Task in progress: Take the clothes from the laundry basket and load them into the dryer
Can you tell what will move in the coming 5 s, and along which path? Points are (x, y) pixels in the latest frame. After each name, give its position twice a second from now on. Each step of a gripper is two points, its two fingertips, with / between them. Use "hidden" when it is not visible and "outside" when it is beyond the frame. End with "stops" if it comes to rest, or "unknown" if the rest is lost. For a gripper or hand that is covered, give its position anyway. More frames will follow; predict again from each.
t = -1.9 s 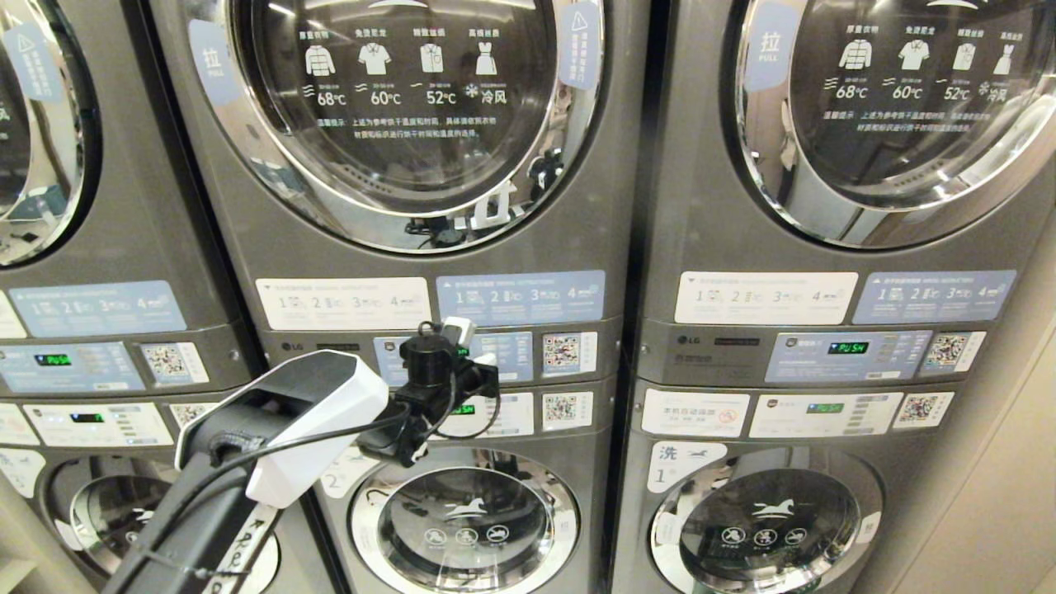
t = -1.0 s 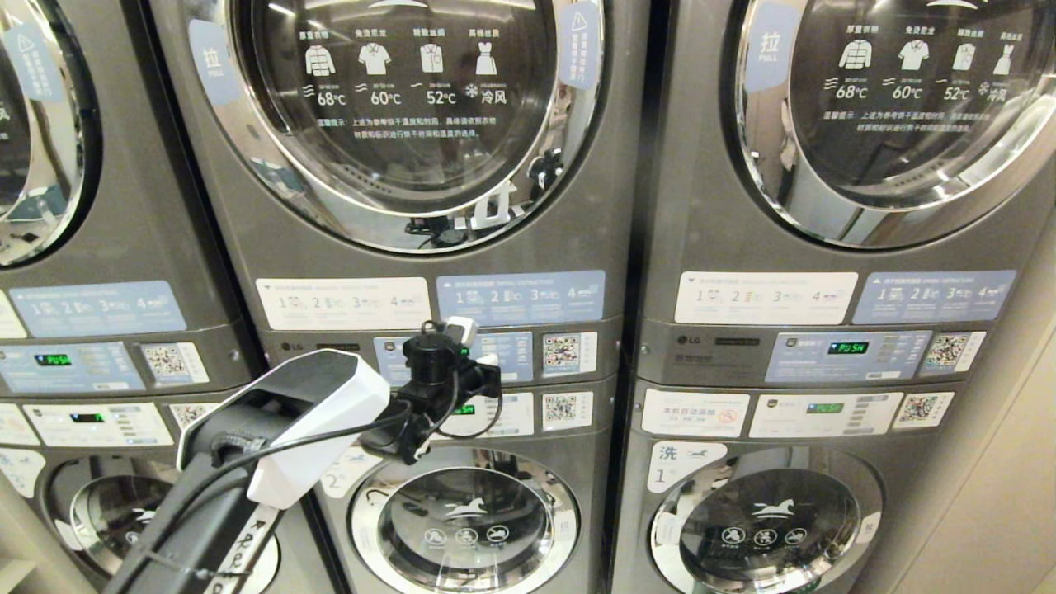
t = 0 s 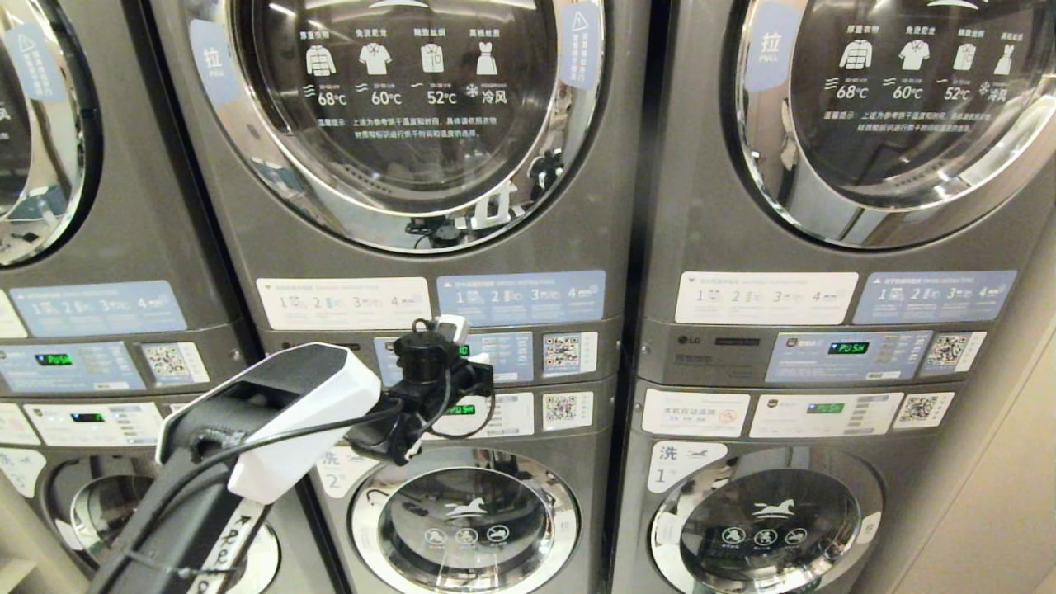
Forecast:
robot's left gripper: (499, 358)/(501, 358) (499, 371)/(501, 371) (505, 371)/(506, 371) (504, 377)/(506, 378) (503, 381)/(505, 381) (506, 377)/(508, 377) (504, 377)/(506, 378) (501, 378)/(502, 379) (499, 379)/(500, 379) (449, 365)/(451, 365) (266, 379)/(269, 380)

